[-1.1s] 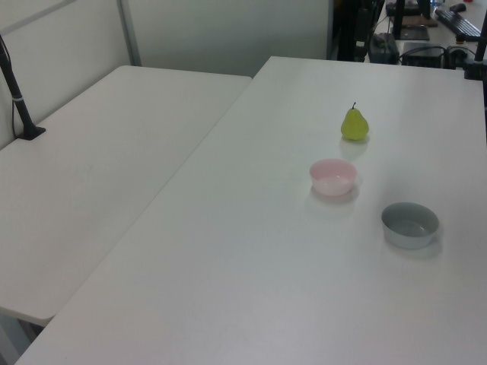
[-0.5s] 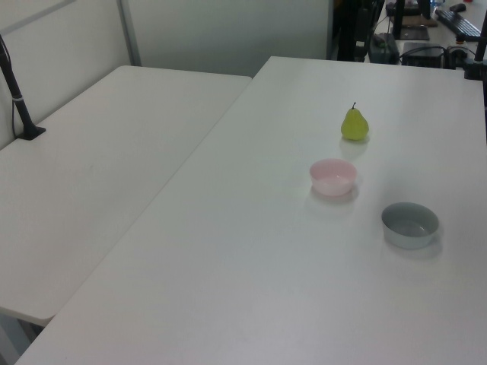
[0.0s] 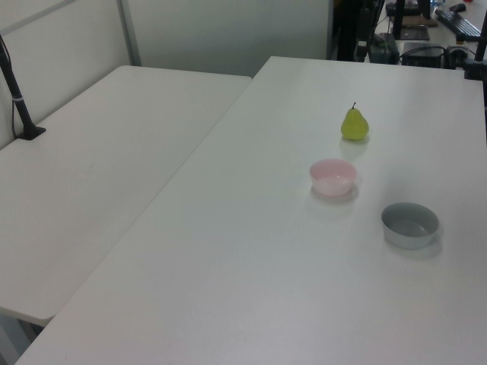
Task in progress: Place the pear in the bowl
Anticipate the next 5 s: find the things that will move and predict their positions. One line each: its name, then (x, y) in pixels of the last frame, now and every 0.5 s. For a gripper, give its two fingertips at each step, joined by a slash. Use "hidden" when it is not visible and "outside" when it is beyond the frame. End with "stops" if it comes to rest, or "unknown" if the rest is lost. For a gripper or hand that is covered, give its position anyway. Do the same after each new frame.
green pear: (355, 125) (355, 125) (355, 125) (355, 125) (355, 125) (355, 125) (354, 125) (353, 125) (357, 110) (366, 73) (365, 63)
gripper: (367, 45)/(360, 57) (370, 40)/(366, 52) (373, 29)/(375, 41) (363, 56)/(362, 69) (366, 85)/(363, 99) (364, 104)/(358, 118) (359, 117)/(352, 131) (356, 123)/(351, 133) (360, 109)/(354, 119) (369, 69)/(365, 79) (369, 59)/(363, 68)

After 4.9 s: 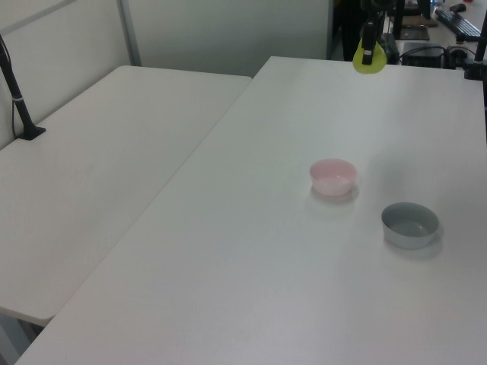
green pear: (370, 57) (352, 82) (339, 131) (333, 159) (335, 169) stops
gripper: (372, 56)/(367, 65) (354, 81)/(348, 91) (342, 135)/(336, 147) (333, 156)/(327, 169) (335, 162)/(329, 176) (335, 155)/(327, 173) (341, 119)/(329, 136) (364, 64)/(349, 78) (374, 41)/(362, 52) (372, 43)/(362, 53) (370, 45)/(361, 56)

